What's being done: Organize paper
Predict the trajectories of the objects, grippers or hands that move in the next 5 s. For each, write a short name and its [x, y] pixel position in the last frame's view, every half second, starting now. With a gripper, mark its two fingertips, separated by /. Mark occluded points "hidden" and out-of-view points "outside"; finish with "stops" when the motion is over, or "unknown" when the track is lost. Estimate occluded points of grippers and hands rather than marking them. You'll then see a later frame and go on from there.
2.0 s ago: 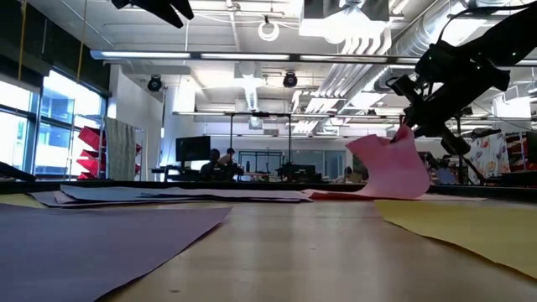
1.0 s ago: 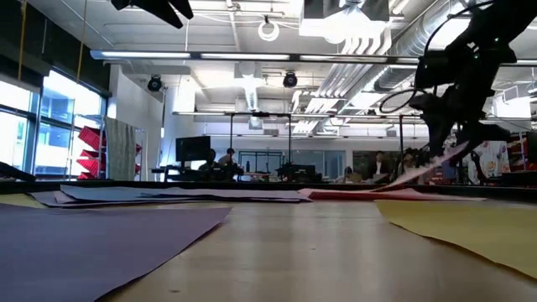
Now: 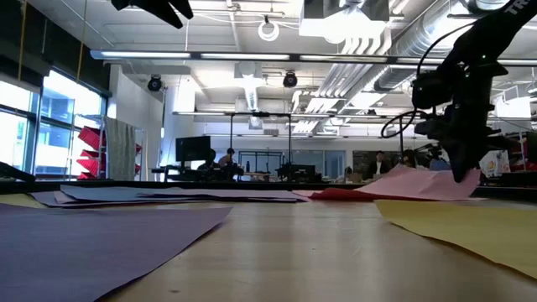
pink paper sheet: [409, 185] [407, 188] [393, 191] [397, 192] stops
robot's left gripper: [184, 25]/[192, 18] [184, 25]/[192, 18] [184, 25]/[192, 18] [183, 26]/[191, 18] [183, 26]/[191, 18] [183, 26]/[191, 18] [183, 26]/[191, 18] [186, 58]/[194, 52] [183, 160]/[174, 163] [199, 182]/[193, 187] [192, 206]/[190, 208]
robot's right gripper: [460, 182]/[460, 182] [458, 182]/[458, 182] [454, 183]/[454, 183] [469, 188]/[469, 188] [463, 181]/[463, 181] [454, 179]/[454, 179] [454, 179]/[473, 182] [366, 104]/[373, 118] [344, 90]/[350, 104] stops

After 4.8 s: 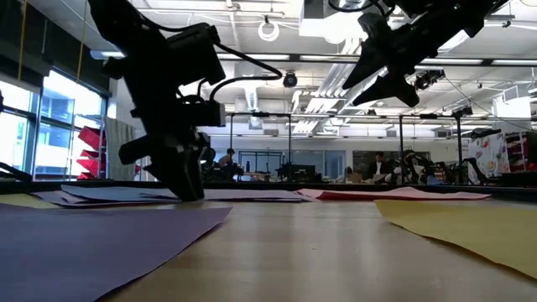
purple paper sheet: [227, 194] [227, 194] [227, 194] [227, 194] [224, 192] [222, 190] [223, 194] [212, 194] [204, 151] [200, 80] [230, 136]
stack of mixed colored paper: [166, 196] [166, 196] [166, 196] [166, 196] [159, 187] [151, 176] [164, 192] [161, 194] stops
robot's left gripper: [195, 204]/[188, 210] [198, 188]/[198, 189] [213, 159]/[213, 160] [216, 198]/[210, 206] [201, 209]/[200, 209] [205, 190]/[204, 191] [204, 203]/[199, 205] [184, 199]/[184, 199] [188, 140]/[188, 140] outside outside
robot's right gripper: [343, 91]/[352, 104] [343, 91]/[352, 105] [344, 92]/[353, 105] [346, 94]/[355, 107] [348, 97]/[357, 110] [349, 101]/[356, 114] [340, 114]/[347, 127] [340, 114]/[347, 127] [340, 114]/[347, 127] [323, 91]/[328, 106] [322, 70]/[326, 90]

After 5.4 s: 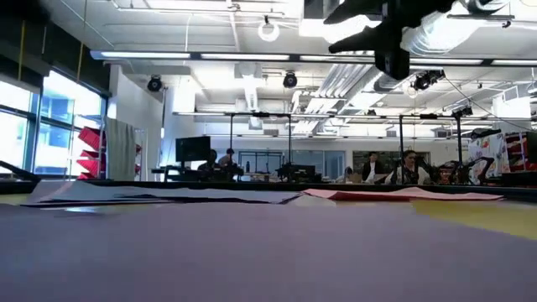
purple paper sheet: [273, 248] [273, 248] [273, 248] [273, 244] [276, 221] [182, 110] [137, 66] [133, 115] [116, 179] [96, 225] [96, 226]
robot's left gripper: [38, 21]/[38, 21] outside outside outside outside outside outside outside outside outside outside
robot's right gripper: [324, 30]/[328, 50] [334, 116]/[338, 134] [317, 196]/[315, 198] [330, 225]/[329, 224] [329, 159]/[329, 159] [252, 62]/[252, 62] [314, 64]/[314, 64] [266, 110]/[266, 110] [234, 194]/[236, 195] [144, 152]/[203, 193] [183, 192]/[209, 210]

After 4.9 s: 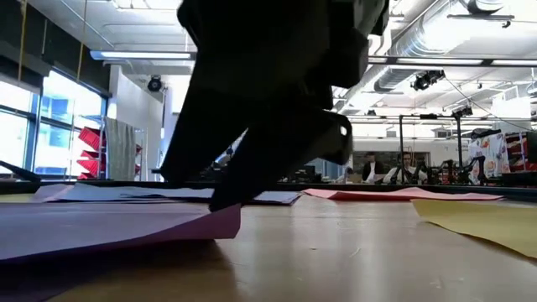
purple paper sheet: [96, 225] [94, 231] [94, 231] [101, 233] [116, 245] [116, 245] [116, 245] [117, 245] [125, 246] [131, 247] [132, 249]
purple paper sheet: [77, 247] [77, 247] [77, 247] [84, 247] [116, 249] [116, 249] [116, 249] [117, 249] [123, 250] [127, 250] [129, 251]
robot's right gripper: [173, 185]/[212, 213] [234, 216]/[234, 216] [191, 153]/[191, 153] [190, 232]/[190, 232] [165, 222]/[165, 222] [316, 249]/[316, 249] [311, 274]/[311, 274] [247, 269]/[247, 269] [197, 233]/[198, 233] [254, 260]/[254, 260] [180, 199]/[180, 199]

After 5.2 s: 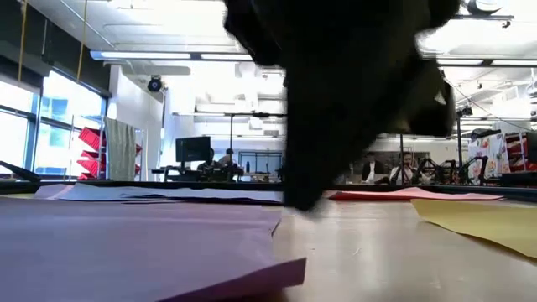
purple paper sheet: [133, 250] [112, 248] [101, 246] [108, 247] [123, 248] [138, 250] [108, 249] [82, 240] [77, 234] stops
purple paper sheet: [130, 252] [116, 251] [109, 251] [117, 251] [134, 252] [154, 253] [122, 253] [93, 245] [87, 241] stops
robot's left gripper: outside outside outside outside outside outside outside outside outside outside [39, 29]/[39, 29]
robot's right gripper: [299, 206]/[299, 206] outside [111, 192]/[111, 192] outside [147, 138]/[147, 138] [251, 144]/[251, 144] [341, 69]/[341, 69] [329, 71]/[329, 71] [290, 69]/[290, 69] [243, 104]/[246, 111] [201, 173]/[203, 172]

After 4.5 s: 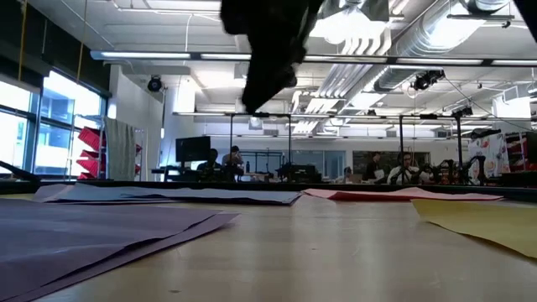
stack of mixed colored paper: [164, 195] [165, 195] [166, 195] [166, 195] [166, 195] [168, 195] [171, 195] [171, 195] [169, 192] [161, 180] [161, 185]
robot's left gripper: outside [39, 29]/[39, 29] [69, 45]/[69, 45] [83, 51]/[83, 51] [80, 46]/[80, 46] [75, 46]/[75, 46] [76, 46]/[76, 46] [82, 46]/[82, 46] [84, 43]/[84, 43] stops
robot's right gripper: [243, 104]/[246, 111] [201, 173]/[203, 172] [201, 209]/[204, 207] [200, 176]/[201, 176] [152, 163]/[160, 164] [163, 208]/[170, 204] [165, 156]/[165, 156] [190, 161]/[191, 162] [176, 212]/[184, 208] [183, 205]/[184, 205] [182, 208]/[184, 207]

